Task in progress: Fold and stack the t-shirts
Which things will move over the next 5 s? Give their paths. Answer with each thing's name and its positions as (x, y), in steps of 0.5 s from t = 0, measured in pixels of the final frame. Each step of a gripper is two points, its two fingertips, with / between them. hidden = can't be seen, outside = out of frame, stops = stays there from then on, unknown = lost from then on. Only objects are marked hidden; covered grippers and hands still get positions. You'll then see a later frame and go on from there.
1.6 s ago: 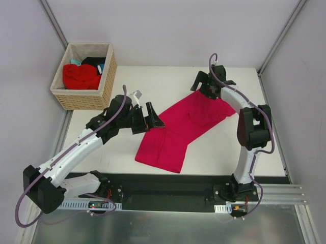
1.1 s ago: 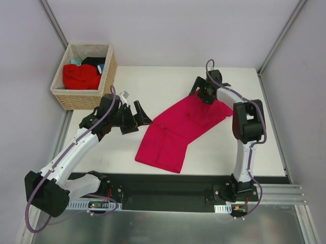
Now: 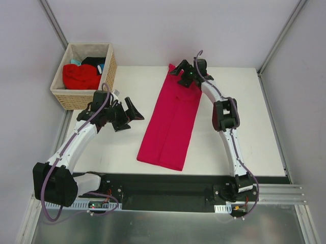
magenta t-shirt: (171, 120) (171, 119) (170, 118) (170, 118) (170, 118) (170, 118) (170, 118) (172, 119) (175, 121) (181, 126) (181, 126)
robot's left gripper: (131, 126)/(144, 117) (131, 124)/(143, 116) (131, 130)/(142, 122) (128, 134)/(140, 126) (127, 138)/(139, 129) (125, 140)/(138, 132) (125, 140)/(137, 132) (125, 141)/(137, 132) (125, 142)/(137, 133) (128, 145)/(140, 136) (141, 134)/(153, 128)
robot's right gripper: (170, 74)/(177, 82) (164, 74)/(171, 82) (185, 60)/(198, 64) (181, 137)/(196, 138) (172, 151)/(187, 149) (168, 156)/(183, 154) (169, 156)/(185, 154) (171, 155)/(187, 155) (178, 155)/(194, 156) (189, 158)/(206, 159) (175, 134)/(192, 132)

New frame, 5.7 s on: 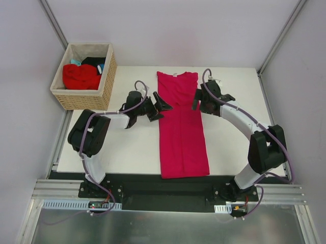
magenta t-shirt: (181, 126) (181, 126) (181, 124) (180, 120) (179, 119) stops
robot's left gripper: (165, 115)/(173, 107) (171, 109)/(178, 101) (169, 105)/(177, 96) (170, 97)/(178, 89) (167, 105)/(177, 98) (147, 151)/(159, 144) (151, 164)/(161, 157) (157, 167)/(167, 160) (157, 167)/(166, 160) (159, 166)/(160, 165) (161, 163)/(161, 163)
robot's right gripper: (195, 108)/(211, 111) (197, 108)/(213, 112) (196, 110)/(212, 114) (197, 109)/(213, 114) (199, 113)/(215, 117) (201, 145)/(217, 148) (199, 159)/(214, 163) (195, 161)/(205, 163) (197, 163)/(202, 165) (199, 165)/(201, 165) (201, 164)/(201, 164)

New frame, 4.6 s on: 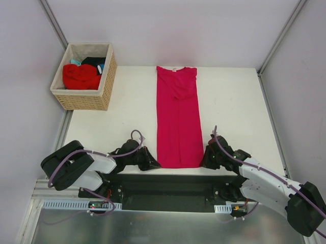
magenta t-shirt: (178, 118) (178, 116) (178, 109) (178, 103) (178, 102) (178, 101) (178, 99) (178, 98) stops
robot's left gripper: (160, 166)/(160, 165) (161, 160)/(161, 160) (161, 148)/(161, 148) (160, 126)/(160, 126) (166, 116)/(166, 116) (163, 110)/(163, 110) (164, 102)/(165, 102) (164, 104)/(164, 103) (153, 96)/(162, 87) (166, 114)/(177, 107) (158, 133)/(168, 125)
robot's right gripper: (200, 165)/(201, 165) (201, 162)/(201, 162) (200, 144)/(200, 144) (201, 128)/(201, 128) (199, 118)/(199, 118) (198, 107)/(198, 107) (198, 104)/(198, 104) (195, 102)/(195, 102) (190, 88)/(205, 92) (188, 108)/(204, 111) (197, 127)/(213, 131)

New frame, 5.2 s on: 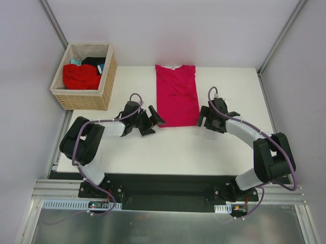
robot's left gripper: (155, 131)/(165, 122) (155, 125)/(160, 121) (157, 125)/(159, 123) (158, 124)/(160, 122) (159, 123)/(159, 123) stops
robot's right gripper: (199, 124)/(214, 129) (201, 120)/(216, 126) (200, 117)/(213, 124) (197, 116)/(210, 123) (196, 114)/(208, 122) (193, 114)/(202, 119) (194, 119)/(201, 124) (194, 121)/(201, 126) (195, 120)/(202, 125) (192, 120)/(198, 123) (194, 123)/(194, 123)

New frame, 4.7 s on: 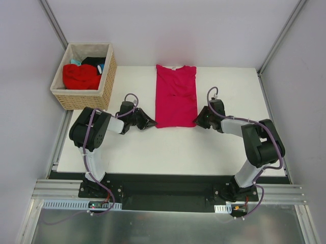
magenta t-shirt: (176, 97) (176, 99) (179, 115) (177, 120) (177, 123) (178, 125) (178, 126) (179, 127) stops
robot's left gripper: (157, 123)/(157, 123) (156, 125)/(156, 125) (152, 139)/(153, 139) (149, 149)/(149, 149) (151, 145)/(151, 145) (156, 147)/(156, 147) (158, 154)/(159, 154) (157, 163)/(163, 160) (161, 152)/(174, 148) (147, 143)/(160, 136) (153, 137)/(161, 132)
robot's right gripper: (193, 122)/(195, 123) (195, 125)/(195, 125) (196, 145)/(196, 145) (199, 149)/(199, 149) (198, 146)/(198, 146) (201, 149)/(201, 149) (201, 154)/(201, 154) (195, 154)/(209, 156) (193, 142)/(210, 144) (193, 140)/(209, 141) (196, 133)/(210, 136)

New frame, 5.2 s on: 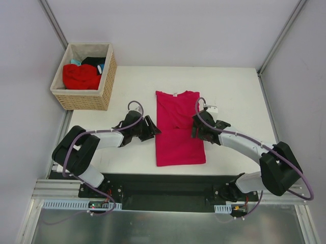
robot's left gripper: (154, 135)/(161, 132) (155, 134)/(158, 132) (157, 132)/(159, 131) (158, 132)/(160, 131) (158, 132)/(160, 131) (158, 132)/(160, 131) (157, 131)/(159, 130) (157, 132)/(158, 132) (159, 130)/(159, 130) (159, 130)/(159, 130) (160, 128)/(160, 128)
robot's right gripper: (196, 134)/(210, 136) (193, 132)/(207, 134) (193, 132)/(206, 134) (194, 129)/(202, 130) (194, 129)/(200, 129) (197, 129)/(197, 129) (197, 129)/(197, 129) (198, 128)/(198, 128) (200, 127)/(200, 127) (201, 127)/(201, 127) (203, 127)/(203, 127)

